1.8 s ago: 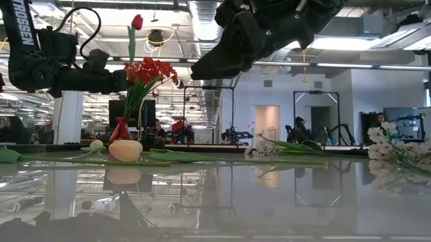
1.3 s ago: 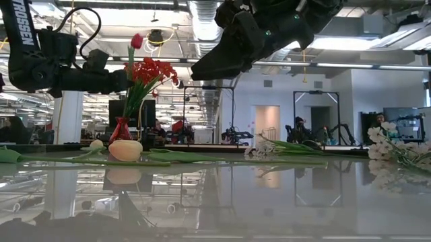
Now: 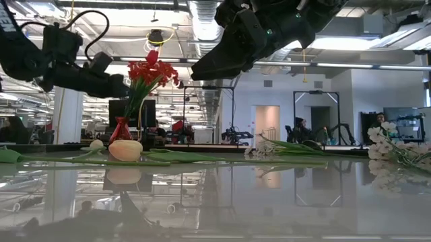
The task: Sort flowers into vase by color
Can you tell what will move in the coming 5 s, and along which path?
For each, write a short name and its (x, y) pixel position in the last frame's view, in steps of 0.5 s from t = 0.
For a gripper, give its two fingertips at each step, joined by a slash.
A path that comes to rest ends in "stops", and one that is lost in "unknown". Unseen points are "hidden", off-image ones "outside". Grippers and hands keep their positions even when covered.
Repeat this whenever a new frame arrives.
red tulip: (37, 159) (37, 159) (37, 159) (37, 159) (41, 149) (44, 140) (72, 117) (198, 41) (208, 26) (201, 27) (201, 27)
peach tulip: (191, 157) (191, 157) (191, 157) (191, 157) (196, 157) (201, 157) (205, 157) stops
robot's left gripper: (132, 92)/(137, 92) (128, 82)/(132, 81) (128, 66)/(124, 62) (127, 70)/(122, 67) (127, 73)/(122, 69) (122, 86)/(118, 84) (122, 92)/(119, 89) (128, 57)/(120, 49) (144, 25)/(135, 14) (167, 5)/outside outside
robot's right gripper: (195, 68)/(194, 77) (192, 64)/(192, 73) (163, 57)/(163, 68) (49, 85)/(73, 93) (24, 154)/(56, 153) (54, 168)/(54, 168) (121, 97)/(121, 97) outside outside outside outside

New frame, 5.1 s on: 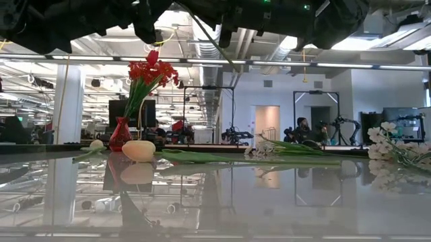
red tulip: (201, 27) (170, 25) (139, 23) (108, 22) (111, 30) (115, 39) (121, 49) (124, 61) (126, 72) (128, 78) (127, 83)
robot's left gripper: outside outside (173, 10)/(173, 10) (125, 45)/(125, 45) (113, 37)/(113, 37) (118, 55)/(118, 55) (124, 57)/(124, 57) (126, 69)/(126, 69) (128, 79)/(128, 79) (125, 83)/(127, 83) (124, 85)/(124, 85)
robot's right gripper: outside outside (175, 9)/(178, 21) (175, 20)/(179, 33) (175, 20)/(179, 33) (175, 20)/(179, 33) (175, 26)/(179, 38) (175, 31)/(180, 42) (176, 36)/(181, 46) stops

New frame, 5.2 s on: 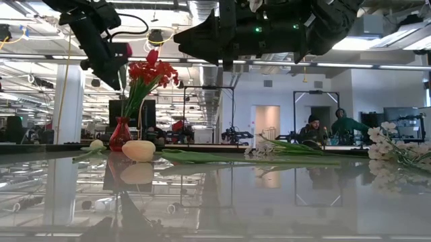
white blossom bunch: (401, 149) (401, 149) (401, 149) (401, 149) (401, 149) (401, 149) (402, 150) (385, 147) (355, 140) (325, 69) hidden
robot's left gripper: (118, 89)/(119, 89) (113, 81)/(120, 81) (120, 66)/(123, 57) (129, 65)/(124, 50) (134, 71)/(123, 60) (131, 78)/(118, 69) (125, 90)/(110, 82) (123, 95)/(109, 87) (122, 96)/(109, 87) (119, 103)/(106, 93) (120, 103)/(107, 94)
robot's right gripper: (177, 38)/(181, 48) (177, 38)/(181, 48) (176, 37)/(181, 47) (176, 44)/(180, 54) (264, 80)/(262, 90) (339, 97)/(356, 99) (385, 137)/(406, 132) (390, 154)/(416, 154) (400, 164)/(408, 163) (358, 77)/(359, 77) outside

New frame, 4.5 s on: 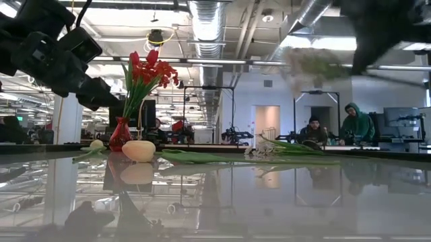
robot's left gripper: (119, 103)/(106, 93) (120, 103)/(107, 94) (117, 112)/(106, 104) (114, 99)/(98, 86) (110, 84)/(90, 69) (109, 83)/(89, 69) (114, 68)/(95, 51) (115, 62)/(96, 44) (119, 65)/(104, 47) stops
robot's right gripper: (358, 77)/(359, 77) outside outside outside outside outside outside outside outside outside outside

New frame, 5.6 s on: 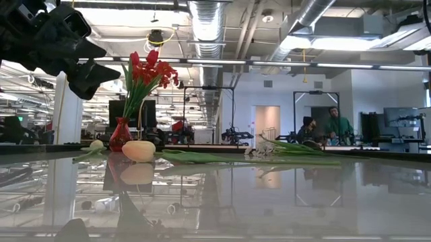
white flower bunch with long green leaves: (287, 149) (287, 149) (287, 149) (287, 149) (287, 149) (287, 149) (287, 149) (287, 149) (287, 149) (285, 144) (291, 102)
robot's left gripper: (118, 73)/(104, 54) (118, 72)/(104, 54) (118, 72)/(105, 54) (119, 71)/(105, 53) (119, 71)/(105, 54) (119, 71)/(104, 56) (120, 69)/(103, 58) (118, 64)/(99, 57) (119, 58)/(99, 51) (118, 64)/(98, 57) (118, 64)/(99, 53)
robot's right gripper: outside outside outside outside outside (358, 13)/(361, 23) (315, 60)/(321, 64) (304, 114)/(310, 116) (314, 148)/(318, 148) (314, 160)/(316, 159) (312, 123)/(313, 123)

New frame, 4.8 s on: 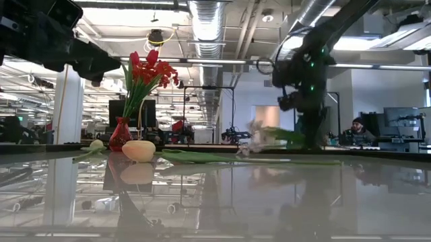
white flower bunch with long green leaves: (283, 138) (304, 48) hidden hidden hidden hidden hidden hidden hidden hidden hidden
robot's left gripper: (118, 63)/(99, 53) (117, 65)/(99, 52) (117, 66)/(99, 51) (116, 68)/(99, 52) (115, 73)/(98, 57) (115, 75)/(98, 59) (118, 76)/(104, 60) stops
robot's right gripper: (314, 147)/(314, 147) (318, 66)/(318, 67) (360, 27)/(360, 28) (385, 10)/(385, 12) outside outside outside outside outside outside outside

